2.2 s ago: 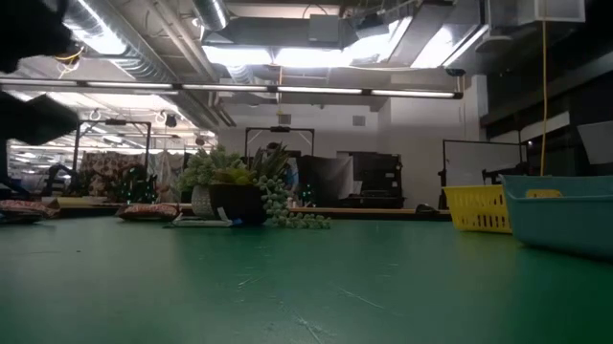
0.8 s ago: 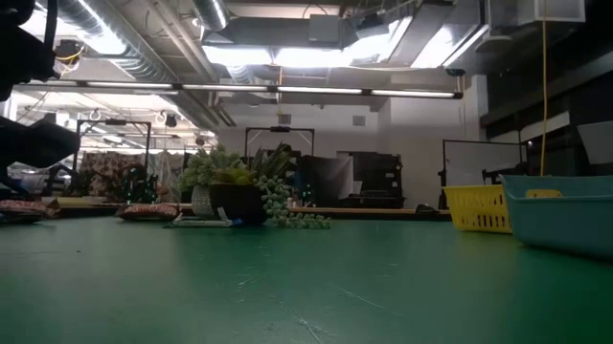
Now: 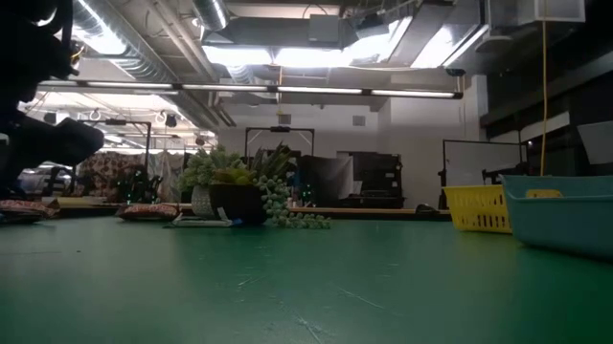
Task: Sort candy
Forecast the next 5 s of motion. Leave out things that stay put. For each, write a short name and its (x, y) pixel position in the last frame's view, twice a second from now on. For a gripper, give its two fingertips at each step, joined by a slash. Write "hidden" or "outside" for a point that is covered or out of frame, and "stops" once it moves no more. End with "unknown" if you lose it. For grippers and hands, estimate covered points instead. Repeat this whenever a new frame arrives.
red candy bag: hidden hidden hidden hidden (36, 208) (134, 185) (133, 185) (130, 216) (129, 223) (129, 223) (187, 193)
robot's left gripper: outside outside outside outside outside (129, 158)/(103, 142) (129, 158)/(103, 142) (133, 157)/(108, 141) (108, 170)/(79, 155) (52, 174)/(23, 162) (89, 164)/(69, 152)
robot's right gripper: outside outside outside outside outside outside/(269, 13) outside/(233, 27) (154, 49)/(182, 78) (163, 109)/(186, 125) (159, 162)/(181, 167) (129, 224)/(154, 228)

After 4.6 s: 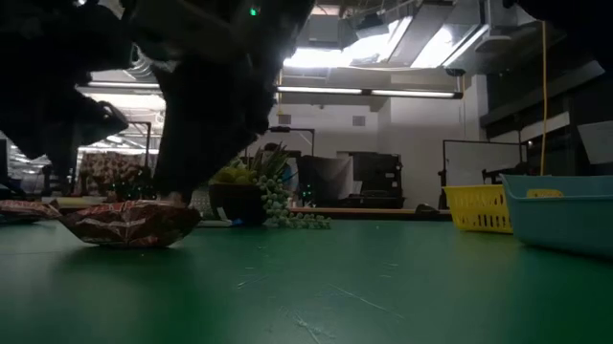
red candy bag: (129, 223) (201, 185) (273, 148) (345, 111) (419, 124) (494, 136) (535, 149) (553, 161) (572, 173) stops
robot's left gripper: (61, 168)/(34, 156) (91, 164)/(71, 152) (92, 163)/(72, 151) (94, 161)/(75, 149) (94, 161)/(74, 149) (107, 162)/(90, 152) (117, 164)/(105, 155) (174, 157)/(173, 153) (193, 189)/(196, 191) (199, 223)/(202, 230) (198, 232)/(200, 236)
robot's right gripper: (157, 172)/(180, 176) (132, 225)/(153, 230) (165, 208)/(173, 212) (359, 112)/(356, 116) (479, 130)/(472, 130) (544, 140)/(539, 137) (552, 146)/(536, 138) (556, 148)/(533, 136) (556, 148)/(533, 136) (549, 150)/(527, 138) (569, 137)/(542, 136)

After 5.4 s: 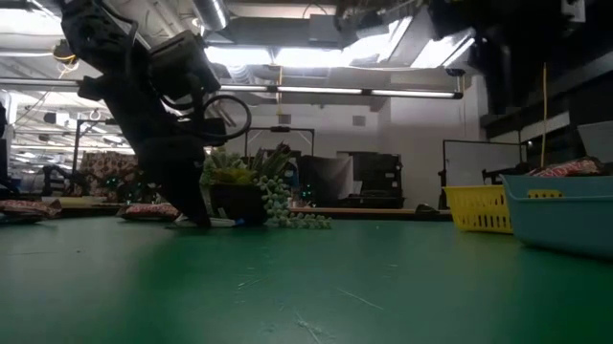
white and blue Hershey's bar: (206, 223) (210, 223) (218, 212) (243, 144) (257, 50) (257, 16) (255, 15) (258, 18) (330, 46) (577, 103) (611, 119)
robot's left gripper: (200, 233)/(202, 235) (206, 231)/(207, 232) (214, 227)/(214, 224) (251, 173)/(249, 156) (278, 39)/(266, 5) (277, 20)/outside (278, 20)/outside (280, 25)/outside (273, 51)/outside (237, 84)/(208, 17) (67, 65)/outside
robot's right gripper: (520, 102)/(502, 112) (408, 53)/(407, 85) (388, 36)/(386, 72) (358, 2)/(343, 43) outside outside outside outside (346, 28)/(343, 29) (595, 58)/(584, 64) outside

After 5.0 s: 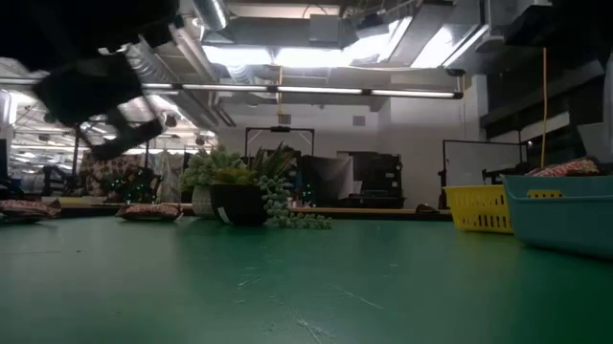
white and blue Hershey's bar: (611, 119) (601, 198) stops
robot's left gripper: (67, 65)/outside outside outside outside outside outside outside outside outside outside outside
robot's right gripper: outside outside outside outside outside/(609, 80) outside/(609, 80) outside/(609, 80) outside/(610, 80) outside/(606, 66) outside outside

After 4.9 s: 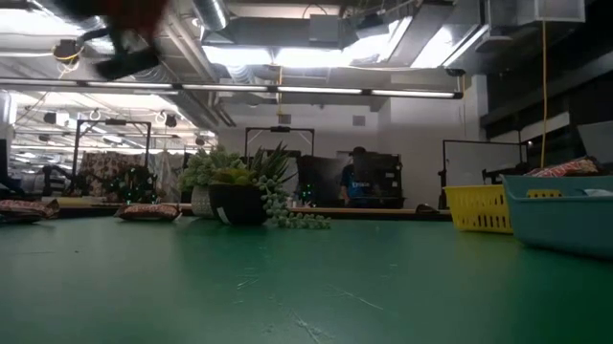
robot's left gripper: outside outside outside outside outside outside (274, 56)/(267, 21) (247, 40)/outside (191, 31)/outside (117, 3)/outside (117, 3)/outside

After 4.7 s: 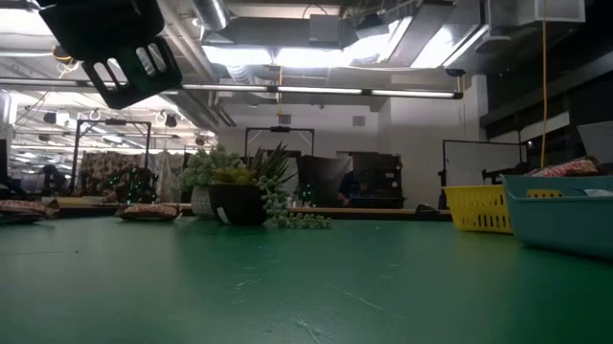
robot's left gripper: (117, 3)/outside (117, 3)/outside (123, 6)/outside (120, 24)/outside (130, 30)/outside (130, 30)/outside (131, 30)/outside (131, 31)/outside outside outside outside

